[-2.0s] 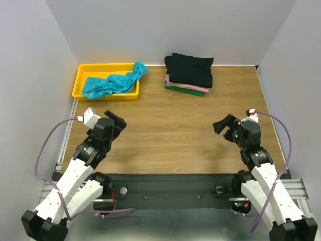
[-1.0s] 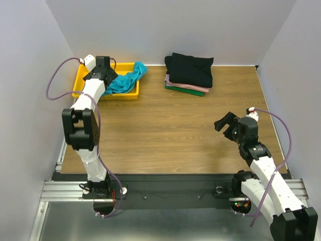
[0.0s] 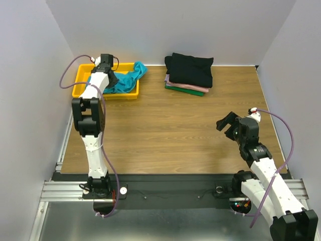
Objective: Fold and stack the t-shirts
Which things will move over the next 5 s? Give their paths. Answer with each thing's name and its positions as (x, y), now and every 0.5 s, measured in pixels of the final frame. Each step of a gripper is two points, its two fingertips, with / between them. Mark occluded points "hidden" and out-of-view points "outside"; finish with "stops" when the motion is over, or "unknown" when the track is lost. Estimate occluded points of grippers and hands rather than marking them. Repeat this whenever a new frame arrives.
teal t-shirt: (117, 82) (122, 66) (165, 101) (175, 120) (175, 122) (175, 122) (176, 119) (191, 120) (192, 121) stops
robot's left gripper: (113, 85)/(113, 85) (115, 44)/(115, 44) (149, 70)/(149, 70) (134, 107)/(151, 100) (123, 131)/(137, 121) (118, 129)/(131, 118) (119, 128)/(131, 118) (119, 128)/(132, 118) (130, 135)/(144, 128) (145, 134)/(153, 131) (150, 138)/(150, 138)
robot's right gripper: (218, 121)/(231, 130) (218, 121)/(231, 129) (218, 121)/(231, 128) (209, 129)/(223, 135) (196, 138)/(211, 142) (187, 147)/(203, 150) (211, 136)/(211, 136) (231, 102)/(243, 108) (220, 123)/(235, 131) (204, 145)/(219, 151) (205, 148)/(220, 155)

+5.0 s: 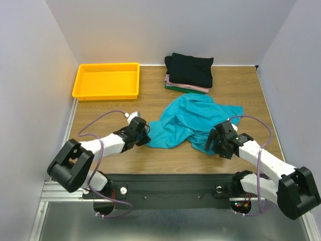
teal t-shirt: (195, 122) (191, 118) (181, 107) (176, 104) (181, 85) (170, 113) (169, 132) (170, 137) (171, 136) (177, 138) (175, 140)
robot's left gripper: (150, 138)/(150, 138) (147, 129)/(147, 129) (109, 77)/(109, 77) (81, 67)/(81, 67) (116, 52)/(116, 52) (104, 101)/(104, 101) (99, 138)/(109, 122) (122, 139)/(135, 128) (124, 138)/(137, 127) (136, 116)/(149, 109) (134, 112)/(148, 104)
robot's right gripper: (205, 148)/(220, 155) (215, 139)/(215, 139) (251, 82)/(251, 82) (257, 70)/(257, 70) (239, 59)/(239, 59) (226, 110)/(226, 110) (207, 135)/(224, 140) (190, 113)/(206, 116) (190, 120)/(205, 123) (191, 145)/(205, 151) (187, 130)/(203, 135)

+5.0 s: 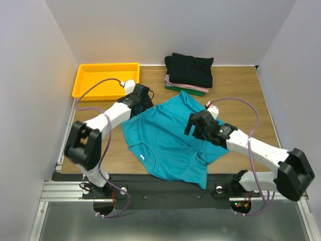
teal t-shirt: (175, 140) (179, 139) (184, 139) (183, 138) (181, 137) (181, 137) (181, 136) (182, 133) (183, 130) stops
robot's left gripper: (134, 112)/(148, 104) (132, 135)/(147, 127) (139, 122)/(153, 116) (142, 107)/(156, 103) (137, 104)/(152, 101) (136, 126)/(152, 122) (134, 126)/(149, 121) (135, 116)/(151, 114) (135, 119)/(151, 114) (136, 149)/(152, 144) (135, 135)/(150, 128)
robot's right gripper: (187, 130)/(203, 135) (188, 110)/(203, 113) (202, 123)/(217, 129) (222, 125)/(235, 135) (229, 110)/(242, 120) (216, 110)/(229, 118) (215, 111)/(227, 119) (221, 106)/(234, 114) (227, 102)/(241, 111) (221, 123)/(233, 133) (218, 131)/(231, 140)

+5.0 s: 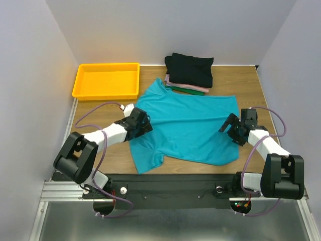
robot's left gripper: (135, 135)/(150, 128) (134, 125)/(148, 119) (123, 145)/(137, 136) (124, 150)/(138, 141) (125, 149)/(139, 140) (124, 147)/(138, 138) (125, 145)/(139, 136) (136, 163)/(151, 157) (135, 161)/(150, 155) (137, 157)/(152, 153) (135, 158)/(151, 153)
robot's right gripper: (218, 131)/(231, 140) (219, 130)/(232, 139) (194, 132)/(208, 135) (156, 151)/(167, 150) (160, 149)/(160, 149) (164, 156)/(166, 156) (173, 155)/(183, 157) (203, 143)/(218, 151) (220, 149)/(233, 161) (225, 150)/(227, 152) (207, 128)/(212, 131)

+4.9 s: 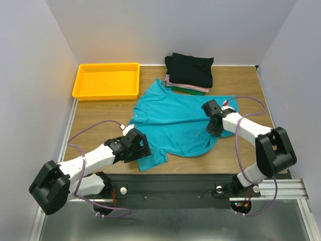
teal t-shirt: (180, 124) (180, 124) (180, 124) (180, 124) (180, 124) (180, 125) (181, 127) (181, 127) (181, 130) (183, 126) (182, 122)
robot's left gripper: (135, 158)/(151, 153) (136, 160)/(151, 155) (138, 167)/(153, 162) (138, 170)/(153, 165) (138, 170)/(153, 165) (138, 170)/(154, 166) (139, 168)/(147, 166) (140, 163)/(140, 163) (136, 160)/(136, 160) (138, 142)/(138, 142) (144, 122)/(144, 122)
robot's right gripper: (211, 132)/(215, 135) (199, 122)/(212, 127) (216, 133)/(225, 138) (212, 134)/(218, 137) (216, 136)/(216, 136) (223, 150)/(223, 150) (228, 155)/(228, 155) (232, 154)/(232, 154) (230, 158)/(230, 158) (235, 149)/(235, 149) (233, 144)/(233, 144)

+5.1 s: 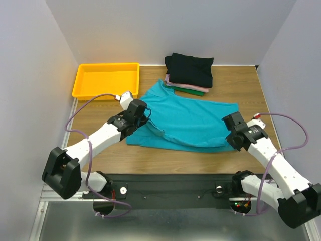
teal t-shirt: (182, 121) (182, 120) (182, 120) (182, 120) (182, 120) (182, 120) (181, 122) (179, 141) (179, 145) stops
robot's left gripper: (144, 117)/(144, 117) (149, 108)/(149, 108) (143, 106)/(157, 99) (141, 117)/(156, 110) (142, 121)/(156, 114) (142, 118)/(156, 111) (138, 127)/(152, 120) (137, 152)/(149, 142) (130, 137)/(144, 126) (139, 102)/(152, 94) (145, 107)/(155, 103)
robot's right gripper: (233, 142)/(233, 142) (232, 135)/(233, 135) (228, 119)/(240, 131) (208, 129)/(221, 138) (209, 120)/(222, 129) (212, 116)/(225, 125) (210, 128)/(222, 137) (212, 142)/(223, 154) (220, 125)/(232, 137) (225, 115)/(238, 126) (223, 113)/(237, 124)

